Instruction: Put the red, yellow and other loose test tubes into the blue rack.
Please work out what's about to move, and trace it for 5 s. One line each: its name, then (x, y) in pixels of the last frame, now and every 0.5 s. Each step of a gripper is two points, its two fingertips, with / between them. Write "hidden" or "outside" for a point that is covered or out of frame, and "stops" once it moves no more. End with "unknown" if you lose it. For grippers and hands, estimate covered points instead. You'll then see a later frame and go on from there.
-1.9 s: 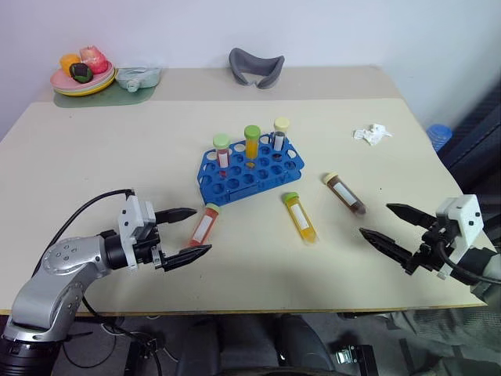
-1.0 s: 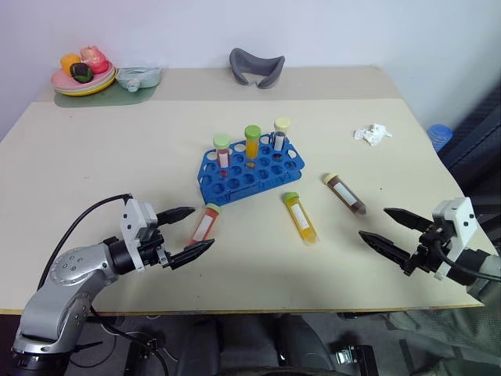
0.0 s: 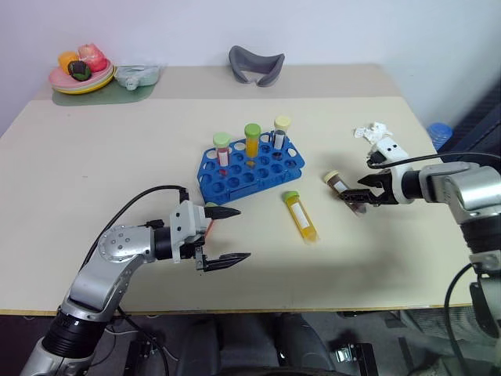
brown test tube with cream cap: (345, 193) (344, 192) (345, 191) (322, 158) (300, 125) (291, 120) (292, 130) (293, 140) (293, 142) (294, 143) (294, 147)
left gripper: (241, 212)/(251, 254) (249, 215)/(257, 256) (257, 224)/(265, 268) (257, 227)/(266, 272) (257, 229)/(267, 276) (253, 231)/(265, 278) (248, 232)/(261, 280) (243, 227)/(259, 273) (224, 199)/(248, 232) (210, 198)/(235, 222) (210, 201)/(234, 227)
right gripper: (357, 182)/(337, 195) (343, 179)/(324, 193) (341, 178)/(328, 186) (322, 140)/(308, 147) (303, 103)/(288, 107) (303, 101)/(284, 100) (306, 114)/(286, 112) (306, 124)/(286, 122) (307, 127)/(287, 125) (308, 128)/(287, 126) (307, 134)/(287, 132)

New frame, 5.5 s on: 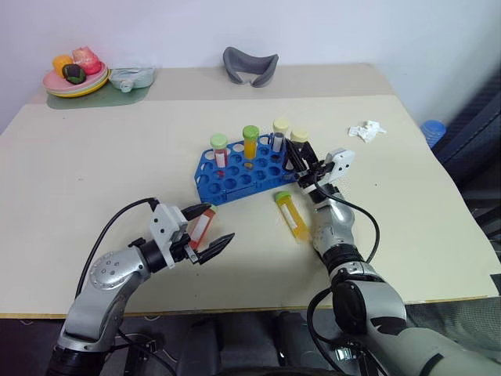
yellow test tube with green cap: (292, 216) (289, 217) (289, 217) (290, 217) (291, 217) (293, 218) (295, 218) (298, 217) (301, 217) (275, 188) (279, 137)
left gripper: (212, 204)/(235, 233) (213, 203)/(236, 231) (217, 204)/(239, 231) (222, 206)/(242, 235) (227, 209)/(244, 241) (232, 211)/(247, 246) (233, 210)/(247, 245) (233, 209)/(247, 243) (233, 208)/(247, 242) (229, 209)/(243, 242) (220, 204)/(236, 235)
right gripper: (307, 142)/(286, 139) (310, 138)/(283, 145) (319, 152)/(292, 164) (313, 167)/(290, 178) (303, 180)/(283, 190) (293, 193)/(276, 201) (294, 195)/(278, 203) (296, 198)/(281, 206) (297, 201)/(283, 208) (275, 168)/(257, 175) (293, 115)/(269, 114)

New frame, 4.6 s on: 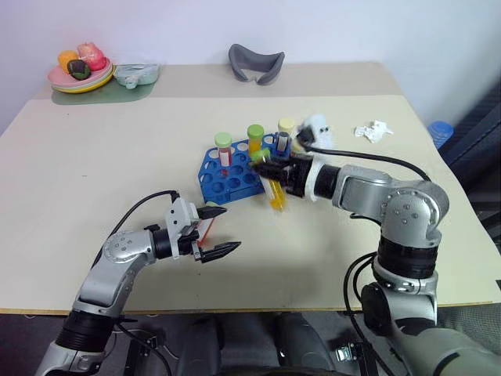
yellow test tube with green cap: (269, 180) (282, 126) (271, 146) (272, 147) (270, 152) (265, 155) (261, 156) (262, 162) (264, 165) stops
red test tube with light green cap: (204, 226) (204, 226) (203, 226) (201, 226) (199, 227) (199, 227) (199, 227) (201, 227) (207, 230) (211, 234) (211, 234)
left gripper: (228, 210)/(242, 242) (218, 202)/(234, 233) (211, 202)/(230, 232) (208, 201)/(227, 230) (207, 202)/(226, 231) (206, 204)/(226, 233) (203, 204)/(224, 233) (204, 203)/(226, 230) stops
right gripper: (270, 160)/(251, 166) (298, 103)/(274, 101) (288, 129)/(264, 127) (288, 131)/(266, 129) (285, 138)/(263, 136) (279, 139)/(257, 139) (273, 139)/(252, 140) (272, 148)/(253, 149) (274, 147)/(252, 152) (273, 142)/(246, 156) (284, 154)/(254, 169)

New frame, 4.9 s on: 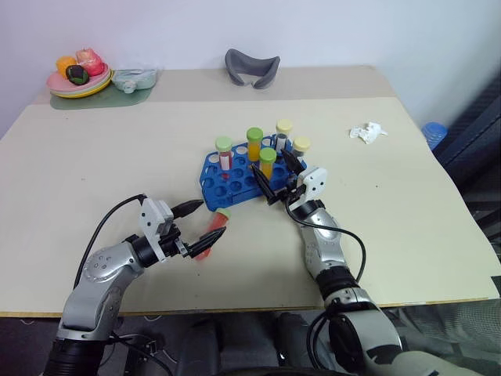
brown test tube with cream cap: (297, 156) (295, 156) (301, 156) (304, 156) (306, 156) (308, 157) (307, 157) (308, 157) (310, 157) (315, 155) (316, 154)
yellow test tube with green cap: (266, 168) (265, 168) (270, 168) (273, 168) (275, 168) (277, 168) (274, 166) (275, 165) (277, 165) (282, 160) (283, 158)
red test tube with light green cap: (211, 234) (211, 234) (214, 233) (217, 233) (213, 229) (210, 226) (194, 214) (193, 211) (196, 204) (202, 168) (205, 125)
blue test tube rack: (253, 173) (251, 173) (256, 172) (259, 170) (261, 170) (264, 170) (261, 167) (261, 167) (263, 166) (270, 161) (272, 160)
left gripper: (204, 201)/(226, 227) (209, 197)/(229, 223) (205, 202)/(225, 228) (206, 192)/(229, 211) (204, 197)/(226, 217) (202, 203)/(223, 223) (190, 208)/(202, 222) (186, 210)/(196, 222) (187, 207)/(199, 215) (195, 175)/(210, 180) (200, 132)/(217, 135)
right gripper: (281, 150)/(251, 164) (294, 172)/(267, 190) (317, 181)/(294, 205) (317, 203)/(312, 249) (302, 193)/(297, 239) (287, 183)/(283, 229) (287, 183)/(281, 228) (284, 185)/(279, 229) (285, 186)/(279, 230) (282, 184)/(275, 227) (283, 178)/(273, 220)

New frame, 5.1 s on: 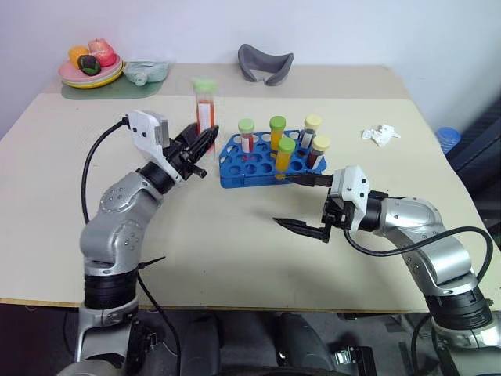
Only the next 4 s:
red test tube with light green cap: (206, 117) (219, 121) (236, 129) (254, 145) (257, 146) (252, 160) stops
left gripper: (200, 123)/(218, 125) (214, 128)/(232, 130) (232, 136)/(248, 139) (247, 148)/(263, 154) (249, 147)/(265, 154) (244, 150)/(270, 165) (232, 164)/(258, 182) (214, 184)/(238, 207) (204, 198)/(225, 225)
right gripper: (283, 177)/(272, 219) (288, 176)/(272, 213) (295, 179)/(274, 212) (320, 179)/(294, 208) (321, 180)/(294, 208) (322, 178)/(296, 206) (329, 184)/(302, 213) (341, 201)/(316, 228) (359, 211)/(333, 237)

